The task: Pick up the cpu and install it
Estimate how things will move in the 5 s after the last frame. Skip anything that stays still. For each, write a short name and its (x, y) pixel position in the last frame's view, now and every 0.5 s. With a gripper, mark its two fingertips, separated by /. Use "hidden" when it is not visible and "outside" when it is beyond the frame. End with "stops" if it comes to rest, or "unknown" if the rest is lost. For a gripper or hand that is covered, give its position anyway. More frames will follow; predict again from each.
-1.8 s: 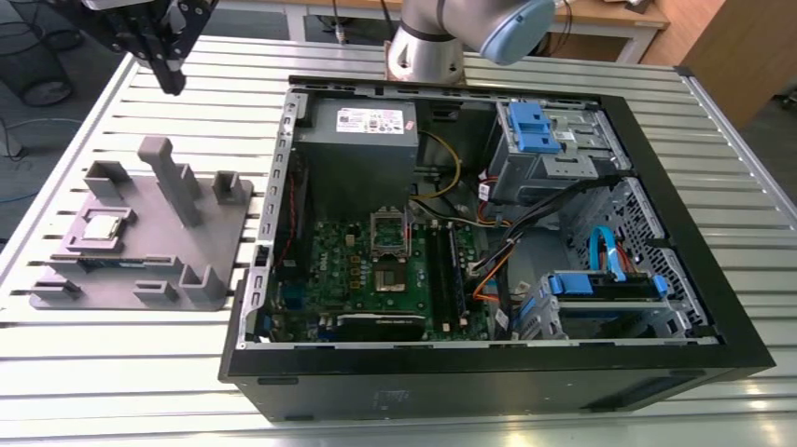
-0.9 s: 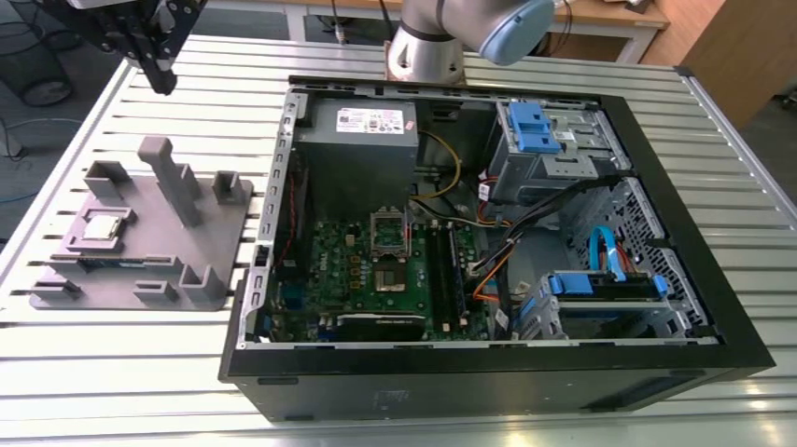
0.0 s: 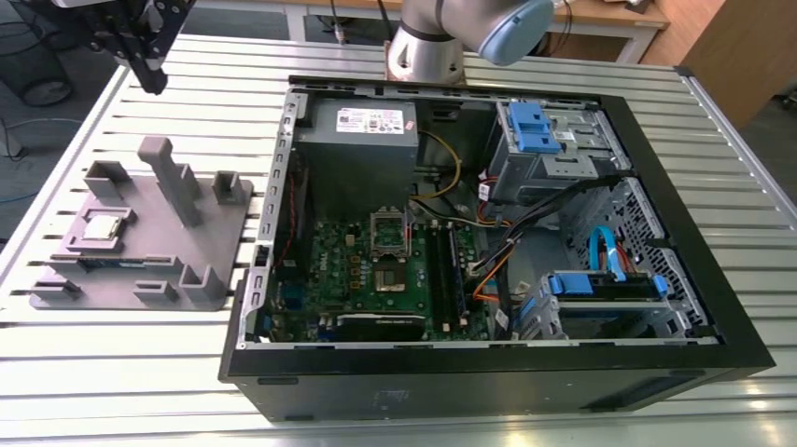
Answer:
gripper: (159, 101)/(159, 101) (154, 101)/(153, 101) (146, 101)/(146, 101) (137, 101)/(137, 101) (128, 101)/(127, 101) (118, 100)/(117, 100) (107, 100)/(107, 100) (96, 100)/(95, 100) (84, 100)/(83, 100) (71, 101)/(70, 101) (68, 102)/(67, 102)

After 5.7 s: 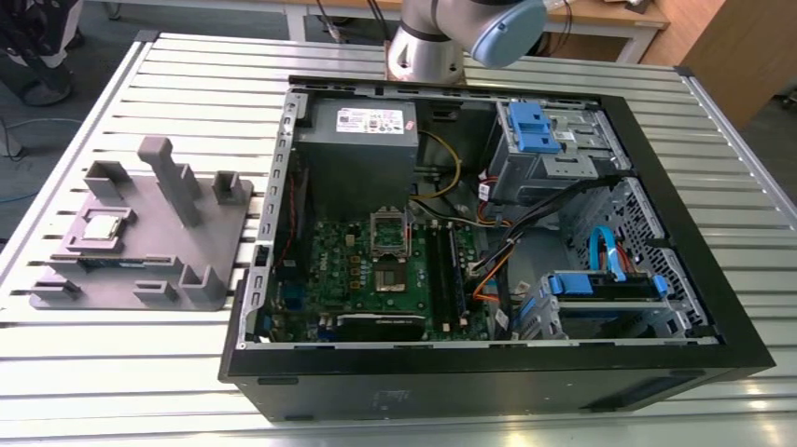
gripper: (67, 102)/(67, 102) (67, 107)/(66, 107) (67, 114)/(67, 114) (67, 123)/(67, 123) (64, 131)/(64, 131) (59, 138)/(58, 138) (56, 145)/(55, 145) (54, 151)/(54, 151) (55, 158)/(54, 158) (57, 164)/(57, 164) (60, 170)/(59, 170)

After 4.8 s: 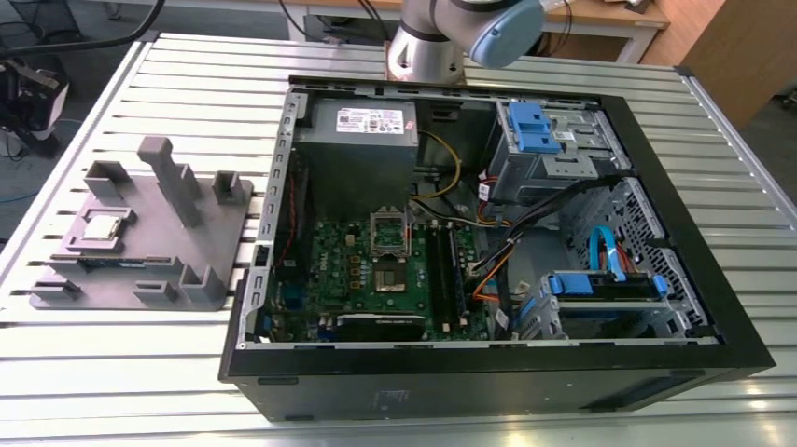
gripper: (59, 168)/(58, 168) (62, 174)/(61, 174) (65, 179)/(64, 179) (68, 185)/(67, 185) (72, 191)/(72, 191) (75, 196)/(74, 196) (77, 203)/(77, 203) (80, 210)/(80, 210) (84, 216)/(83, 216) (88, 220)/(87, 220) (89, 222)/(89, 222)

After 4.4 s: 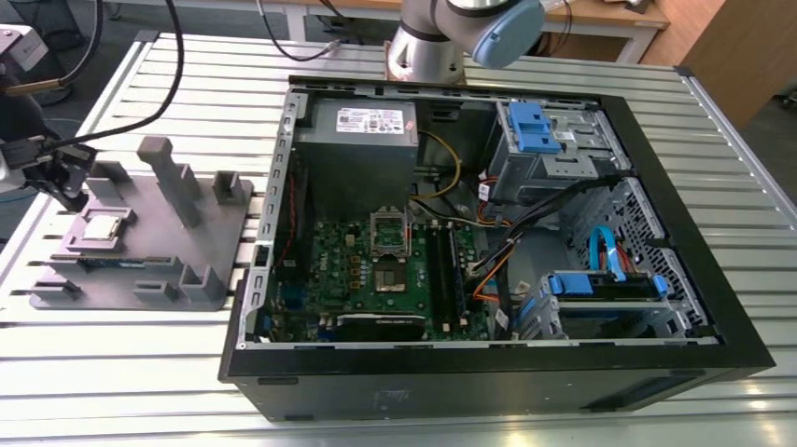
gripper: (87, 219)/(87, 219) (89, 222)/(89, 222) (90, 222)/(89, 222) (90, 222)/(89, 222) (91, 222)/(88, 222) (99, 222)/(80, 222) (106, 222)/(71, 221) (110, 221)/(65, 220) (113, 225)/(69, 223) (117, 229)/(74, 227) (121, 233)/(78, 232)

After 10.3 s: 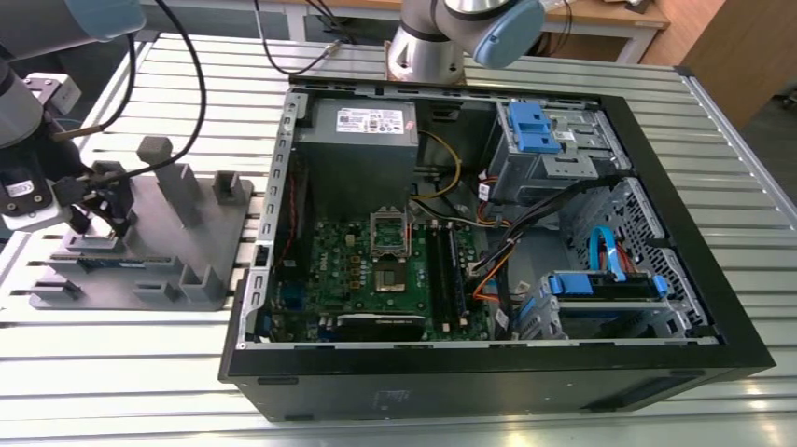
silver square cpu: (102, 227) (102, 227) (102, 227) (102, 227) (102, 227) (102, 227) (101, 226) (98, 223) (92, 215) (86, 208) (80, 200)
gripper: (131, 241)/(95, 241) (130, 241)/(94, 240) (130, 240)/(94, 240) (130, 240)/(94, 240) (127, 240)/(98, 240) (127, 240)/(98, 240) (126, 240)/(97, 240) (124, 237)/(95, 237) (119, 232)/(89, 231) (112, 224)/(82, 224) (105, 216)/(74, 216)

